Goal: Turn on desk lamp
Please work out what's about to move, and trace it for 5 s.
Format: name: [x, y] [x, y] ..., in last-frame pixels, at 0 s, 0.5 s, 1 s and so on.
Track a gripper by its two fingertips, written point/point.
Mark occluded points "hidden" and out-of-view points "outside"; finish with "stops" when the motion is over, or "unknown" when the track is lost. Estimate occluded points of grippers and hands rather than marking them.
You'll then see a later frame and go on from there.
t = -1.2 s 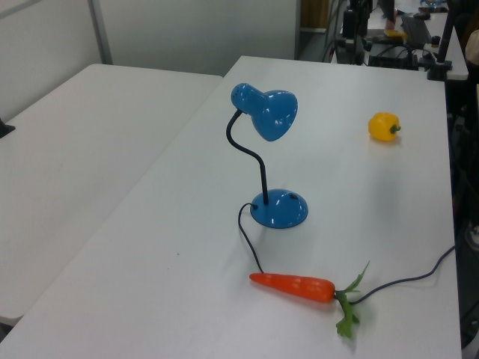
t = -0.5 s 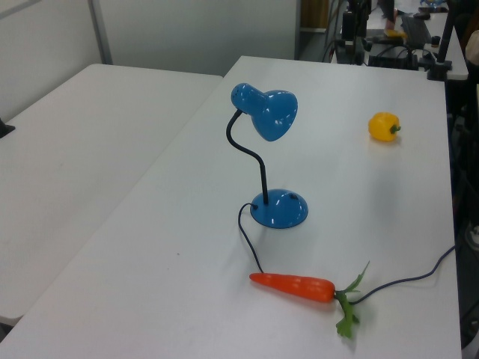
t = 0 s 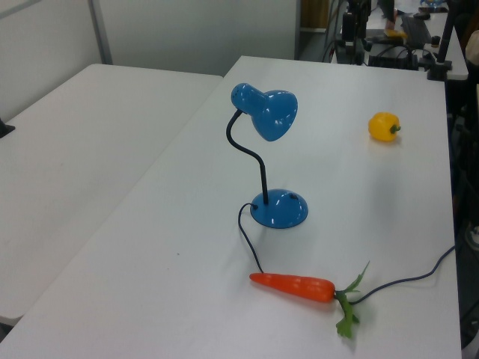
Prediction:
gripper: [361, 38]/[351, 54] [356, 50]/[354, 55] [355, 59]/[355, 59] [344, 103]/[343, 103] [323, 149]/[323, 150] [305, 172]/[305, 172] [296, 189]/[296, 189] [296, 197]/[296, 198] [295, 198]/[295, 198] [292, 198]/[292, 198] [290, 197]/[290, 197]

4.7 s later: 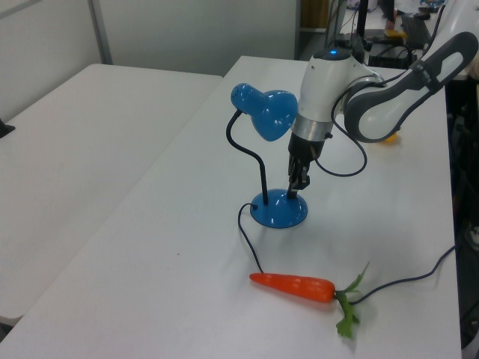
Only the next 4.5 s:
gripper: [290, 197]/[291, 197] [290, 196]/[290, 196] [290, 194]/[290, 194] [290, 195]/[290, 195] [288, 195]/[288, 195] [285, 195]/[285, 195] [306, 178]/[306, 178] [337, 114]/[337, 114] [343, 68]/[342, 70] [349, 50]/[340, 63]

